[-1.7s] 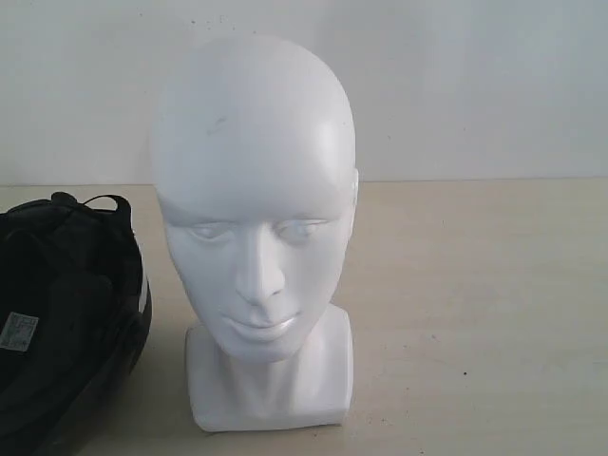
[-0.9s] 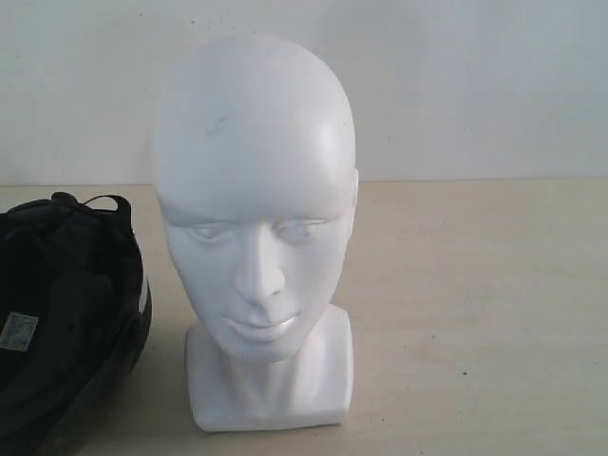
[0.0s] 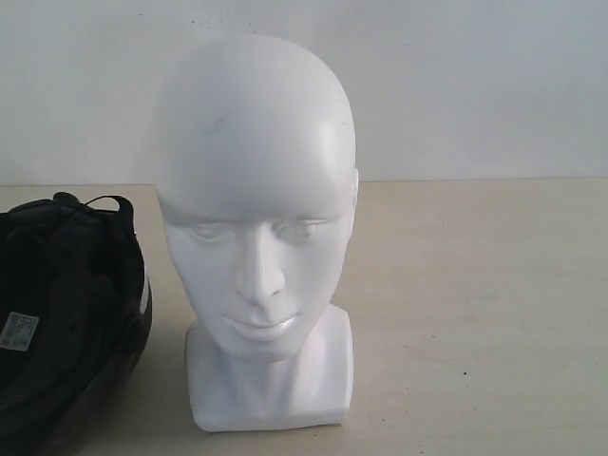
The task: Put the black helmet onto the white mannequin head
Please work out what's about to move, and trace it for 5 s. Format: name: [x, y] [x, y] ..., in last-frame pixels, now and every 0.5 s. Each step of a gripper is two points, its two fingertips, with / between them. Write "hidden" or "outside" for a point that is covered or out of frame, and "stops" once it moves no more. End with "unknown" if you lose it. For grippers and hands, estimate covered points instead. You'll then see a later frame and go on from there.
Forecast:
black helmet with tinted visor: [63, 318] [63, 318] [63, 318] [63, 318] [63, 318] [63, 318] [63, 319] [64, 320] [56, 319] [47, 309] [40, 297]
left gripper: outside outside outside outside outside [93, 356]/[19, 361] [118, 364]/[43, 363] [149, 373]/[73, 365] [143, 374]/[105, 364] [114, 331]/[93, 325] [90, 293]/[73, 290]

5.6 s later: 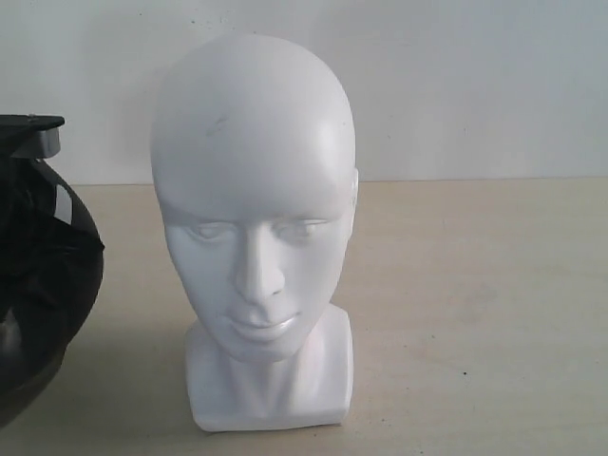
black helmet with tinted visor: [34, 280] [27, 242] [25, 211] [6, 90] hidden hidden hidden hidden hidden [38, 43] [60, 38]
left gripper: [76, 276]/[59, 273] [46, 236]/[30, 233] [40, 204]/[25, 201] outside outside outside outside outside outside outside outside

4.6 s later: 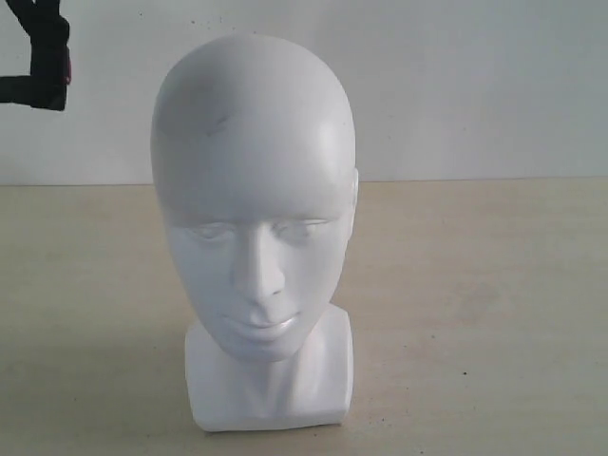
black helmet with tinted visor: [38, 43] [65, 36] [92, 30] [119, 24] [198, 16] [271, 9] [322, 5] [351, 16] [349, 30] [324, 41] [299, 58]
left gripper: outside outside outside outside outside outside outside outside [226, 0]/[233, 0] [201, 0]/[208, 0] [180, 0]/[186, 14]

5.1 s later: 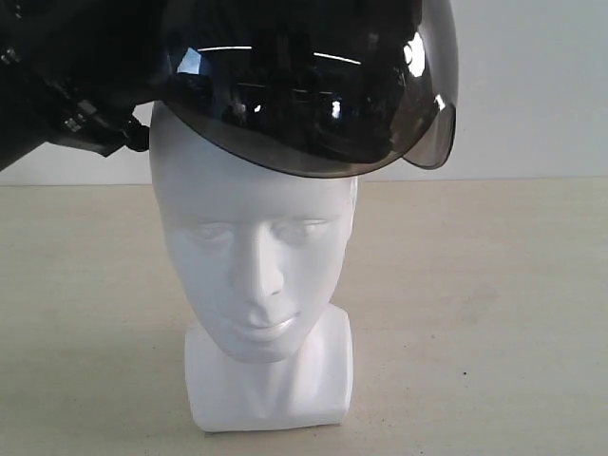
black helmet with tinted visor: [295, 62] [283, 81] [275, 89] [275, 90] [275, 97] [272, 110] [268, 123] [268, 130] [268, 137] [275, 162] [274, 162]
left gripper: [176, 0]/[182, 17] [177, 28]/[181, 46] [169, 52]/[173, 68] [169, 54]/[173, 70] [174, 64]/[177, 81] [185, 89]/[185, 106] [193, 119]/[190, 135] [186, 156]/[179, 166] [178, 192]/[168, 197] [175, 287]/[148, 236] [128, 292]/[112, 258]

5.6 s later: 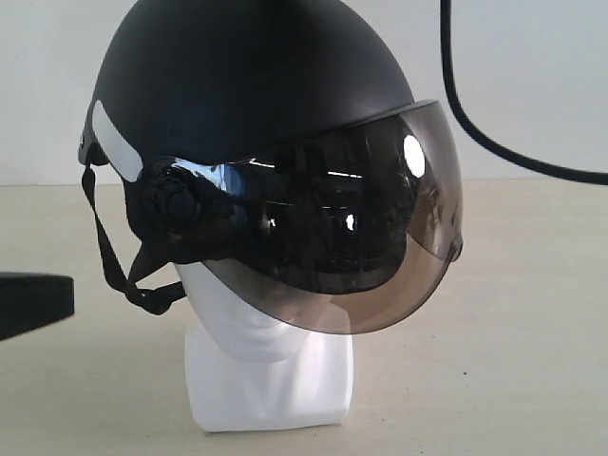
left gripper: [73, 298]/[68, 285] [70, 251]/[65, 238] [67, 204]/[62, 192] [83, 192]/[72, 179] [114, 199]/[80, 183] [115, 206]/[95, 193] [117, 213]/[111, 203] [143, 211]/[139, 201] [144, 214]/[142, 205] [146, 215]/[144, 205] [149, 211]/[146, 201]

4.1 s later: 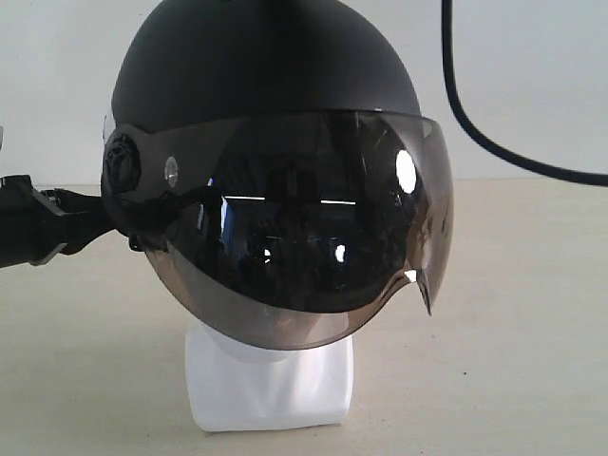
black helmet with tinted visor: [274, 169] [274, 168] [269, 167] [264, 166] [259, 165] stops
left gripper: [144, 215]/[143, 205] [147, 215]/[144, 205] [150, 210]/[147, 200] [153, 203]/[150, 194] [156, 197]/[153, 187] [158, 207]/[154, 193] [144, 231]/[141, 206] [113, 195]/[109, 181] outside outside outside

